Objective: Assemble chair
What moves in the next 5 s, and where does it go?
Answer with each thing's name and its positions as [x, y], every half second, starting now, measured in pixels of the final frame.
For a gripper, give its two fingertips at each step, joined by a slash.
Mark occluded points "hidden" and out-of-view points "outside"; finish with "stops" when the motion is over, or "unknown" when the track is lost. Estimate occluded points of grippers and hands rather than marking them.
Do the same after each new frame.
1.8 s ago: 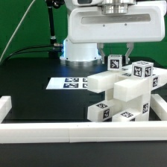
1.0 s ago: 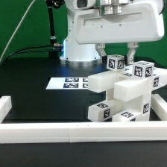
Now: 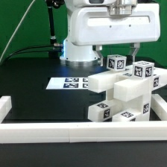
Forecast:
white toy chair: [128, 93] [129, 93] [128, 93] [128, 93] [128, 93] [128, 94] [130, 94] [128, 94] [129, 94] [135, 94] [137, 95]
white cube nut with markers: [117, 63] [117, 63] [116, 63] [115, 63] [116, 64] [117, 64] [119, 64] [117, 64] [119, 64] [132, 63] [133, 63]
gripper: [103, 65]/[129, 63] [111, 64]/[123, 64] [112, 64]/[123, 65] [108, 65]/[128, 66] [104, 67]/[133, 65] [107, 63]/[130, 62] [113, 63]/[126, 63] [109, 63]/[119, 64] [110, 63]/[118, 64] [112, 65]/[139, 65] [111, 66]/[141, 64]

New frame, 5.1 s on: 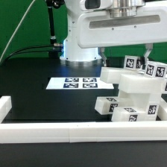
white toy chair: [138, 95] [134, 94] [130, 93] [123, 93] [122, 92] [122, 92] [120, 92] stops
white cube nut with markers: [133, 63] [125, 63] [117, 64] [108, 64] [109, 63] [110, 63] [105, 64] [105, 64] [106, 64] stops
gripper: [111, 66]/[141, 64] [109, 67]/[136, 64] [100, 68]/[124, 64] [107, 67]/[116, 65] [112, 68]/[112, 68] [108, 68]/[116, 67] [85, 75]/[110, 73] [86, 75]/[113, 72] [93, 68]/[119, 64] [98, 66]/[119, 63] [102, 66]/[114, 64]

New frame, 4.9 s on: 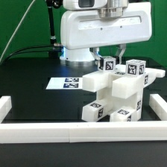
white toy chair: [121, 92] [119, 92] [119, 92] [120, 93] [120, 93] [120, 93] [118, 92] [112, 93] [116, 92] [121, 92] [122, 92]
white cube nut with markers: [108, 64] [104, 65] [103, 65] [104, 65] [104, 65] [104, 65] [103, 66] [95, 67] [100, 66] [105, 65] [106, 65]
gripper: [102, 66]/[114, 64] [98, 65]/[111, 65] [98, 66]/[108, 66] [94, 65]/[118, 65] [90, 66]/[119, 63] [90, 67]/[116, 63] [97, 65]/[110, 64] [90, 66]/[103, 66] [95, 65]/[105, 66] [101, 63]/[110, 64] [100, 57]/[122, 59]

